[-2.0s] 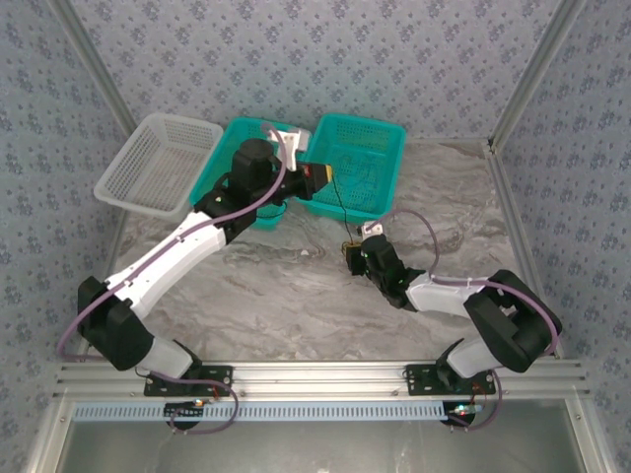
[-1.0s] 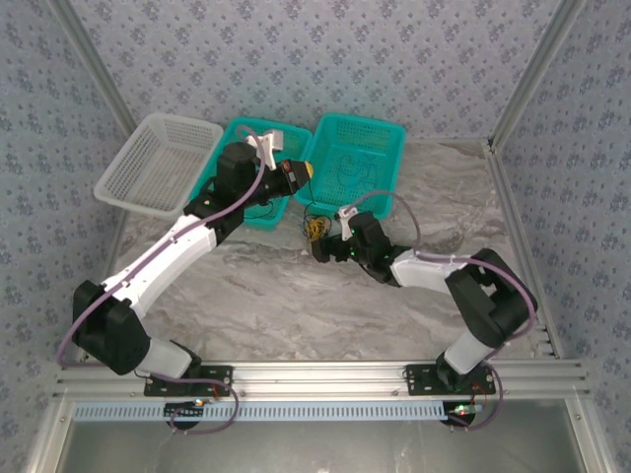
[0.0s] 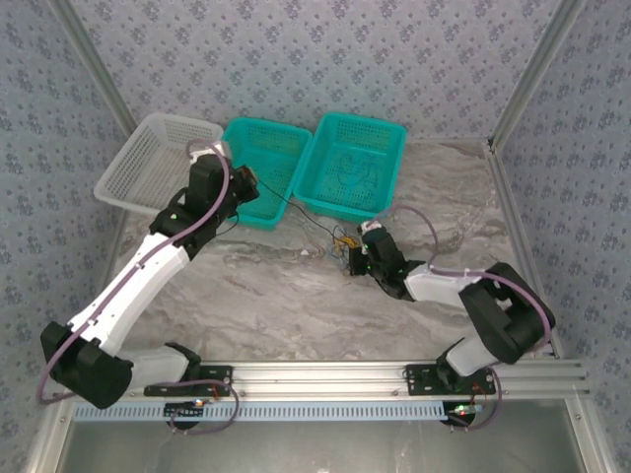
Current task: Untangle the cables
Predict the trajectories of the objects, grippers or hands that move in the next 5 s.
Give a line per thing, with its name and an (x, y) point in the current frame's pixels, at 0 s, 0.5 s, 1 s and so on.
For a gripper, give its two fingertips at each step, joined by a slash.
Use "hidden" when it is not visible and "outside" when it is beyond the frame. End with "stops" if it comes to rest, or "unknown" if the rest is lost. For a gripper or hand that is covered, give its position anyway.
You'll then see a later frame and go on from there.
black cable: (298, 210) (291, 224) (253, 221) (191, 212) (228, 199) (239, 178) (250, 158) (253, 160) (252, 176) (250, 186) (250, 186)
yellow cable: (346, 242) (378, 254) (396, 259) (411, 265) (410, 272) (410, 273) (410, 274) (410, 274) (411, 273) (404, 270) (387, 262)
yellow cable: (346, 244) (380, 255) (397, 261) (411, 267) (410, 274) (410, 274) (410, 275) (410, 275) (411, 274) (405, 271) (388, 265)
tangle of blue and black cables: (341, 247) (378, 262) (397, 267) (411, 273) (410, 276) (410, 276) (410, 276) (410, 276) (410, 276) (404, 274) (387, 269)
robot's left gripper: (248, 175)/(248, 175) (198, 185)/(198, 185) (162, 197)/(162, 197) (163, 198)/(163, 198) (188, 172)/(188, 172) (196, 106)/(196, 106) (222, 84)/(222, 84) (228, 152)/(254, 143) (237, 173)/(269, 165) (258, 176)/(289, 168) (260, 181)/(290, 172)
robot's right gripper: (353, 253)/(355, 253) (389, 265)/(391, 265) (412, 268)/(413, 269) (406, 262)/(423, 270) (402, 242)/(433, 256) (404, 246)/(435, 260) (404, 251)/(435, 266) (404, 253)/(435, 268) (406, 256)/(437, 272) (403, 260)/(428, 273) (404, 263)/(409, 265)

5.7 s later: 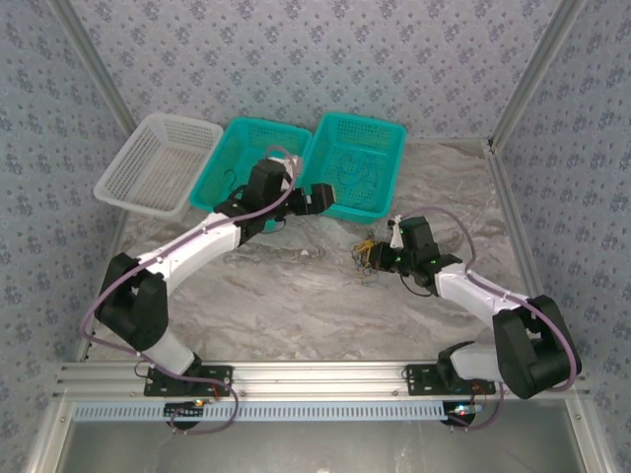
yellow cable: (364, 250) (360, 250) (356, 250) (355, 248) (351, 247) (347, 252) (344, 252) (343, 250) (341, 248) (338, 234) (335, 218)
yellow cable: (365, 256) (361, 257) (358, 257) (357, 256) (355, 254) (354, 264) (354, 267) (353, 268) (353, 268) hidden hidden
tangle of blue and black cables: (365, 262) (362, 263) (359, 264) (357, 264) (356, 263) (354, 268) stops
robot's left gripper: (302, 198)/(330, 194) (326, 253)/(342, 259) (335, 250)/(346, 255) (337, 247)/(346, 252) (340, 250)/(341, 251) (341, 245)/(341, 245) (343, 242)/(343, 242) (344, 239)/(344, 239) (341, 234)/(341, 234) (333, 223)/(333, 223) (321, 211)/(321, 211)
robot's right gripper: (370, 255)/(371, 255) (362, 252)/(362, 252) (361, 252)/(362, 252) (361, 250)/(362, 251) (361, 249)/(361, 249) (353, 251)/(381, 254) (353, 237)/(372, 240) (345, 237)/(361, 240) (343, 247)/(356, 248) (346, 251)/(359, 252) (351, 253)/(362, 254)

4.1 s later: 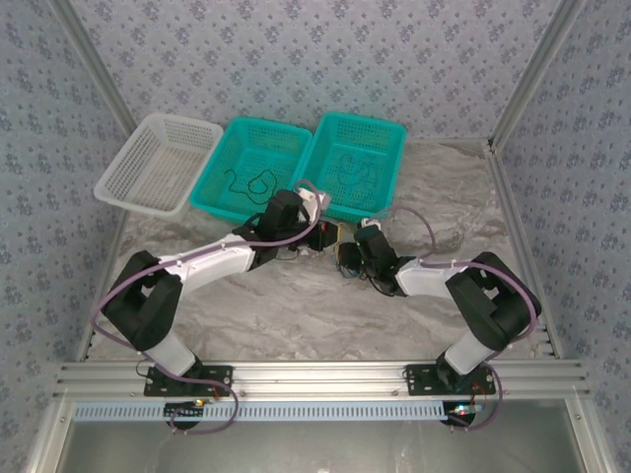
yellow cable: (340, 247) (337, 231) (330, 216) (303, 206) (275, 196) (244, 189) (235, 184) (214, 170) (175, 153) (162, 162) (170, 183)
yellow cable: (353, 268) hidden hidden hidden (370, 274) (373, 274) stops
tangle of blue and black cables: (351, 266) (351, 265) (352, 265) (357, 268) (363, 270) stops
robot's left gripper: (339, 232)/(339, 232) (332, 221)/(332, 221) (318, 209)/(318, 209) (302, 204)/(302, 204) (266, 196)/(266, 196) (235, 190)/(235, 190) (227, 184)/(227, 184) (204, 171)/(204, 171) (155, 149)/(155, 149) (144, 137)/(144, 137) (141, 163)/(168, 141)
robot's right gripper: (343, 249)/(357, 250) (347, 251)/(359, 252) (351, 253)/(363, 255) (355, 255)/(367, 256) (363, 256)/(376, 258) (365, 253)/(383, 256) (370, 237)/(404, 246) (391, 242)/(424, 256) (392, 244)/(425, 258) stops

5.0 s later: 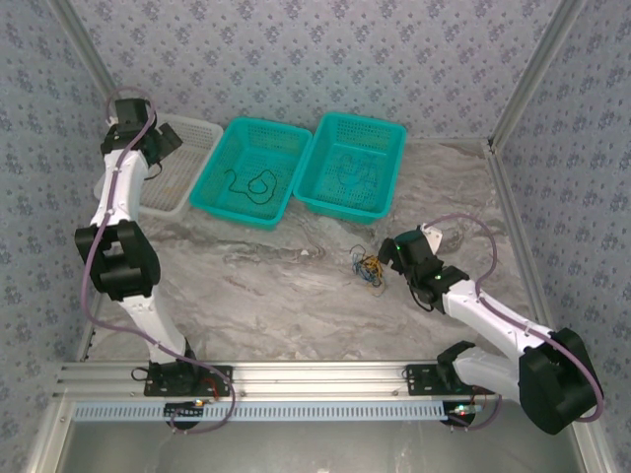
robot's left gripper: (141, 163)/(168, 141) (147, 181)/(171, 155) (147, 173)/(176, 149) (224, 168)/(253, 157) (292, 203)/(321, 202) (308, 218)/(337, 215) (308, 223)/(336, 216) (309, 226)/(338, 218) (311, 225)/(339, 217) (312, 225)/(340, 217) (329, 226)/(354, 227)
robot's right gripper: (390, 247)/(422, 261) (390, 248)/(422, 261) (386, 248)/(418, 261) (378, 246)/(410, 257) (376, 245)/(403, 254) (375, 270)/(395, 273) (376, 272)/(389, 274) (378, 269)/(386, 270) (378, 271)/(383, 272) (381, 265)/(382, 265) (381, 260)/(382, 260)

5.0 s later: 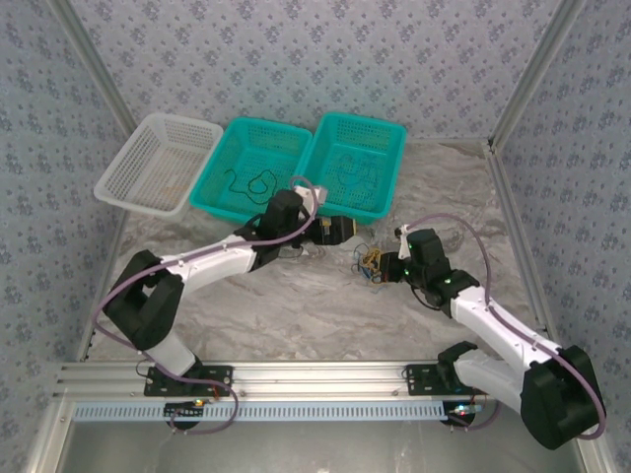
yellow cable: (372, 262) (368, 261) (364, 256) (364, 254) (364, 246) (363, 236) (363, 227) (364, 223) stops
robot's left gripper: (329, 226)/(354, 226) (332, 226)/(354, 239) (346, 224)/(362, 246) (358, 221)/(367, 247) (363, 238)/(364, 243) (362, 233)/(362, 233) (359, 211)/(359, 211) (363, 207)/(363, 207) stops
robot's right gripper: (381, 260)/(382, 260) (377, 257)/(377, 257) (367, 250)/(368, 250) (366, 247)/(367, 246) (365, 246)/(366, 246) (368, 235)/(381, 228) (368, 228)/(385, 226) (351, 226)/(364, 221) (353, 220)/(369, 214) (353, 220)/(361, 217) (361, 220)/(365, 219)

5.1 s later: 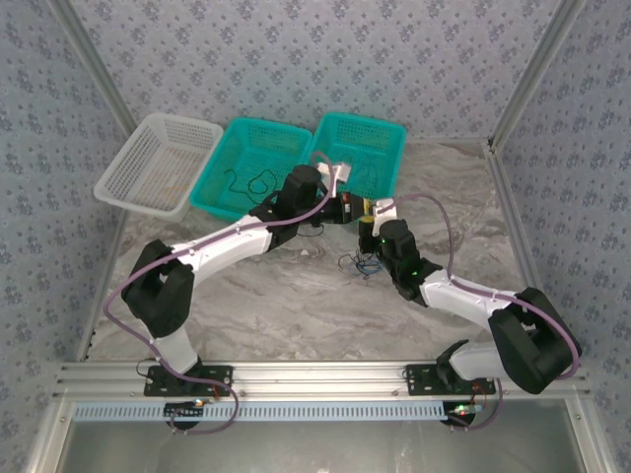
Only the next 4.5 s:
yellow cable: (367, 219) (364, 214) (361, 209) (343, 202) (334, 201) (287, 197) (241, 192) (183, 174) (173, 166) (177, 175)
tangle of blue and black cables: (361, 262) (361, 256) (361, 250) stops
robot's left gripper: (367, 207)/(367, 207) (362, 200)/(362, 200) (350, 190)/(350, 190) (337, 186)/(337, 186) (323, 182)/(323, 182) (293, 175)/(293, 175) (231, 165)/(231, 165) (165, 140)/(165, 140) (145, 128)/(145, 128) (142, 151)/(173, 133)
robot's right gripper: (363, 219)/(367, 219) (375, 228)/(378, 228) (382, 236)/(385, 236) (386, 239)/(389, 239) (375, 238)/(392, 239) (375, 230)/(408, 236) (389, 232)/(420, 244) (392, 235)/(424, 247) (397, 234)/(429, 247) (404, 238)/(436, 252)

